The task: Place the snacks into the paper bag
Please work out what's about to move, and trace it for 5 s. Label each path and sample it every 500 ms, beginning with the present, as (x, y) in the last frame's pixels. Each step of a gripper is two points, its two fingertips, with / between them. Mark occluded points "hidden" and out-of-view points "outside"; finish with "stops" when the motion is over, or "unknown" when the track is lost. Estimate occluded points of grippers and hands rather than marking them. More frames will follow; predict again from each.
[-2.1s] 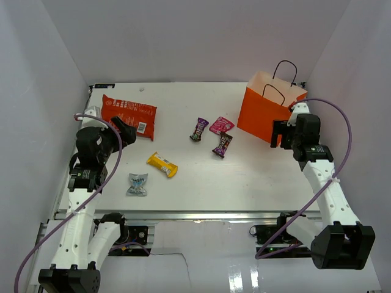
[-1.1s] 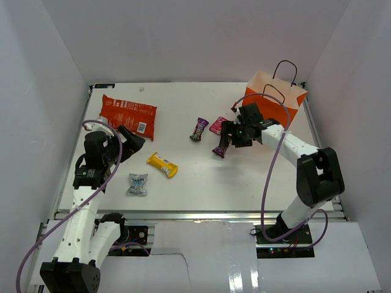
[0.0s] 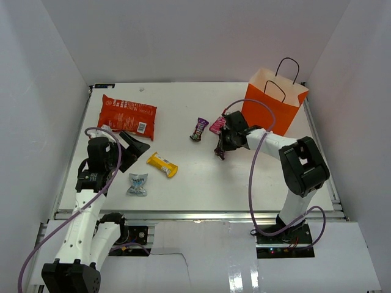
brown and purple candy packet: (221, 146) (232, 100) (246, 55) hidden hidden hidden hidden hidden hidden hidden hidden
yellow snack bar: (162, 165) (162, 165) (162, 165) (162, 165) (162, 165) (163, 163) (170, 160) (188, 158) (197, 161) (202, 158) (239, 101)
robot's left gripper: (136, 158)/(148, 145) (139, 160)/(150, 148) (139, 162)/(151, 151) (142, 163)/(154, 151) (155, 174)/(164, 159) (159, 171)/(166, 163) (164, 163)/(165, 161) (190, 161)/(191, 161) (200, 161)/(201, 161) (199, 162)/(205, 162) (176, 152)/(191, 152)
robot's right gripper: (221, 149)/(221, 149) (209, 140)/(209, 140) (270, 45)/(271, 44) (282, 78)/(285, 76) (284, 81)/(303, 70) (279, 106)/(295, 93) (239, 133)/(243, 114) (200, 145)/(210, 138) (190, 150)/(201, 149) (195, 152)/(197, 152) (222, 71)/(224, 69)

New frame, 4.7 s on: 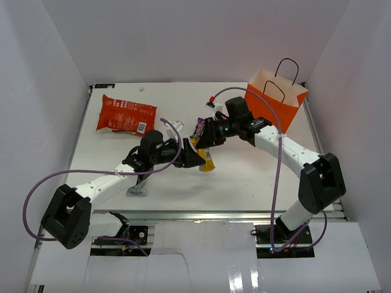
yellow snack bar: (203, 154) (255, 76) hidden hidden hidden hidden hidden hidden hidden hidden hidden
silver and blue snack packet: (137, 184) (137, 184) (137, 184) (137, 184) (137, 184) (140, 182) (164, 175) (191, 170) (195, 175) (198, 173) (233, 116)
robot's left gripper: (197, 160)/(206, 162) (163, 155)/(180, 152) (145, 173)/(162, 164) (137, 185)/(153, 170) (133, 188)/(147, 178) (138, 187)/(140, 186) (169, 161)/(171, 160) (192, 175)/(193, 175) (196, 178)/(196, 178) (196, 175)/(199, 174) (183, 140)/(193, 144)
robot's right gripper: (197, 146)/(198, 146) (246, 41)/(249, 39) (275, 62)/(278, 61) (269, 72)/(291, 63) (262, 92)/(281, 78) (250, 108)/(262, 91) (214, 163)/(210, 140) (209, 178)/(196, 158) (202, 177)/(190, 163) (198, 172)/(196, 169) (219, 123)/(219, 119)

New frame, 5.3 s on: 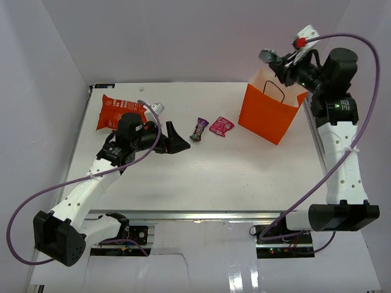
silver and blue snack packet: (269, 57) (285, 68) hidden hidden hidden hidden hidden hidden hidden hidden hidden
brown and purple candy packet: (199, 129) (199, 129) (199, 129) (199, 130) (193, 133) (192, 145) (194, 145) (198, 143) (227, 109) (280, 49) hidden
robot's left gripper: (177, 144)/(190, 145) (176, 137)/(190, 137) (183, 128)/(198, 128) (194, 121)/(207, 124) (192, 130)/(195, 131) (194, 142)/(196, 142) (198, 142)/(199, 142) (193, 141)/(201, 136) (180, 124)/(195, 120) (179, 143)/(194, 142) (187, 145)/(202, 141)
robot's right gripper: (269, 64)/(273, 61) (284, 78)/(289, 77) (288, 83)/(307, 77) (271, 134)/(284, 118) (258, 146)/(265, 132) (214, 154)/(226, 148) (190, 156)/(202, 157) (193, 151)/(195, 152) (215, 110)/(217, 108) (277, 66)/(280, 63) (278, 87)/(291, 77)

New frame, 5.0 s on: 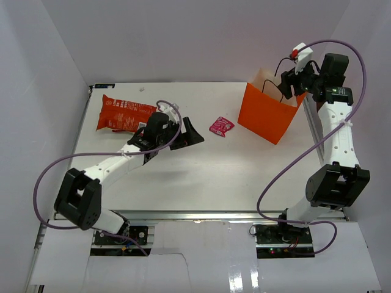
pink snack packet: (222, 126) (222, 126) (222, 126) (222, 126) (223, 127) (224, 129) (237, 105) (279, 58) (287, 87) hidden hidden
robot's left gripper: (188, 143)/(203, 139) (196, 140)/(211, 137) (168, 150)/(185, 148) (152, 167)/(168, 162) (152, 170)/(169, 165) (153, 169)/(170, 164) (154, 163)/(171, 159) (153, 162)/(170, 157) (152, 161)/(169, 156) (144, 149)/(159, 137) (119, 147)/(127, 129)
robot's right gripper: (279, 87)/(292, 77) (269, 104)/(280, 85) (210, 142)/(218, 127) (209, 127)/(223, 118) (213, 128)/(228, 122) (219, 133)/(223, 131) (212, 118)/(213, 115) (290, 51)/(294, 49) (281, 83)/(288, 82) (287, 78)/(300, 74) (282, 87)/(302, 70)

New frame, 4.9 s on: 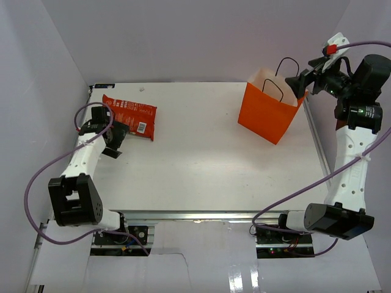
large red chip bag: (127, 117) (127, 117) (127, 117) (129, 116) (130, 115) (131, 115) (132, 116) (137, 120) (158, 131) (164, 145) (167, 153)
robot's left gripper: (120, 151)/(128, 133) (98, 127)/(106, 111) (101, 132)/(107, 116) (104, 130)/(109, 115) (106, 124)/(110, 110) (105, 122)/(108, 107) (110, 120)/(110, 114) (115, 114)/(115, 114) (146, 118)/(146, 118) (154, 136)/(154, 136) (155, 140)/(155, 140)
robot's right gripper: (286, 78)/(308, 62) (274, 103)/(290, 88) (272, 104)/(287, 88) (267, 108)/(281, 92) (264, 109)/(277, 93) (263, 109)/(277, 93) (263, 101)/(276, 81) (245, 107)/(255, 85) (201, 111)/(213, 101) (179, 118)/(193, 121) (177, 123)/(185, 128)

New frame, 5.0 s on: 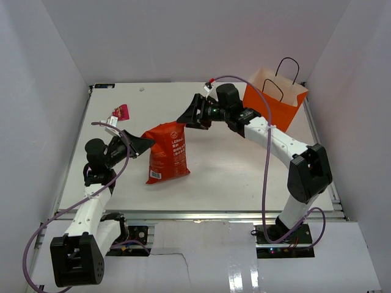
large red chip bag: (167, 153) (166, 153) (172, 135) (183, 106) (270, 20) (287, 25) (287, 39) (282, 51) (274, 61) (269, 69) (275, 88)
robot's left gripper: (155, 140)/(155, 140) (156, 141)/(156, 141) (156, 142)/(156, 142) (146, 126)/(155, 128) (144, 133)/(154, 134) (144, 137)/(154, 137) (144, 139)/(154, 139) (143, 139)/(154, 139) (143, 140)/(154, 141) (143, 141)/(154, 141) (133, 137)/(142, 124)
robot's right gripper: (177, 121)/(185, 126) (174, 127)/(182, 132) (175, 127)/(175, 127) (190, 93)/(190, 93) (279, 2)/(279, 2) outside (307, 9)/(307, 9) (300, 23)/(300, 23) (288, 35)/(288, 35) (280, 47)/(280, 47) (282, 36)/(298, 33)

